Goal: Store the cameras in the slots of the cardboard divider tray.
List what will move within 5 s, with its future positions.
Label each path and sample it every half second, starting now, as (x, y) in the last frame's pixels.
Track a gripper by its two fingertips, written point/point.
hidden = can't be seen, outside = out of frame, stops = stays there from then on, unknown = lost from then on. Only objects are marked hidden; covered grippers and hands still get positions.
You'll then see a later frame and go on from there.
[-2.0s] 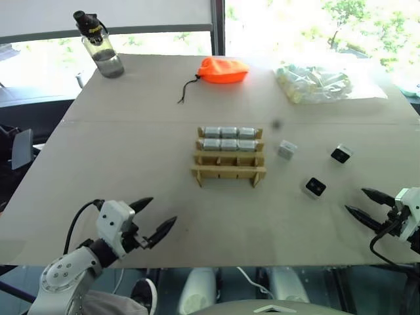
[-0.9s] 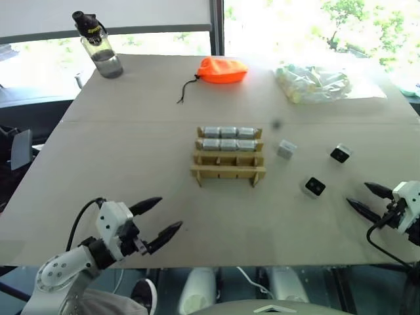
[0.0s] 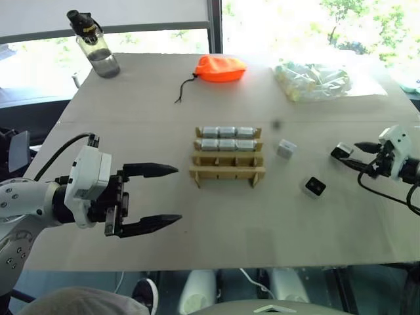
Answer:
small black and silver camera: (341, 154) (338, 152) (286, 132) (231, 132) (201, 158) (204, 161) stops
small black and silver camera: (314, 187) (314, 187) (314, 187) (314, 187) hidden hidden (314, 187) (314, 187) (314, 187) (284, 173) (247, 156)
left gripper: (179, 170)/(182, 217) (174, 175)/(177, 221) (155, 163)/(165, 201) (131, 158)/(150, 188) (120, 159)/(140, 186) (129, 169)/(146, 198) (142, 162)/(155, 194) (169, 158)/(174, 192) (175, 160)/(177, 196) (190, 155)/(195, 187) (209, 144)/(219, 173)
right gripper: (354, 144)/(338, 159) (343, 150)/(337, 156) (290, 127)/(285, 136) (237, 125)/(233, 137) (206, 152)/(203, 163) (210, 155)/(207, 165) (240, 119)/(234, 150) (318, 175)/(305, 198) (320, 175)/(306, 196) (285, 162)/(278, 183) (248, 143)/(247, 166)

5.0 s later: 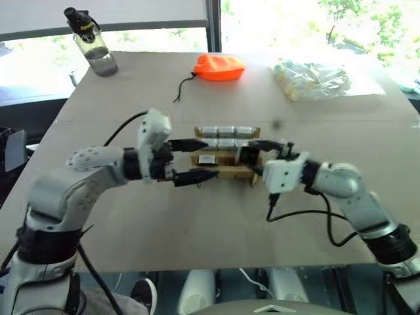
small black and silver camera: (247, 156) (230, 172) (227, 172) (227, 172) (228, 172) (223, 156) (222, 154) (226, 154) (227, 156) (226, 161) (226, 161)
left gripper: (209, 144)/(219, 173) (222, 153)/(230, 177) (222, 162)/(228, 177) (224, 164)/(228, 176) (226, 165)/(229, 175) (221, 148)/(225, 160) (220, 146)/(223, 159) (224, 146)/(227, 158) (226, 148)/(228, 162) (228, 154)/(226, 171) (212, 136)/(211, 164)
right gripper: (248, 143)/(247, 166) (228, 162)/(234, 180) (226, 161)/(232, 180) (225, 155)/(231, 180) (225, 148)/(232, 182) (290, 165)/(280, 197) (313, 179)/(302, 210) (321, 178)/(309, 210) (324, 177)/(313, 210) (326, 178)/(314, 209) (321, 165)/(306, 191)

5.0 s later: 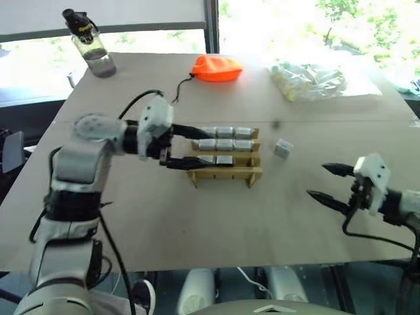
small silver camera: (285, 149) (285, 149) (285, 149) (284, 148) (285, 144) (247, 149) (242, 158) (245, 156) (244, 159) stops
left gripper: (212, 136)/(211, 164) (163, 144)/(178, 167) (155, 156)/(172, 180) (162, 157)/(176, 185) (167, 156)/(179, 186) (158, 155)/(170, 182) (158, 161)/(169, 190) (157, 160)/(168, 189) (157, 158)/(168, 187) (160, 157)/(171, 186) (160, 157)/(172, 184)
right gripper: (321, 165)/(306, 191) (308, 140)/(296, 159) (289, 139)/(281, 159) (287, 140)/(280, 157) (289, 140)/(284, 149) (251, 141)/(249, 156) (246, 150)/(247, 164) (249, 148)/(249, 161) (248, 152)/(248, 166) (240, 148)/(245, 178) (264, 148)/(264, 178)

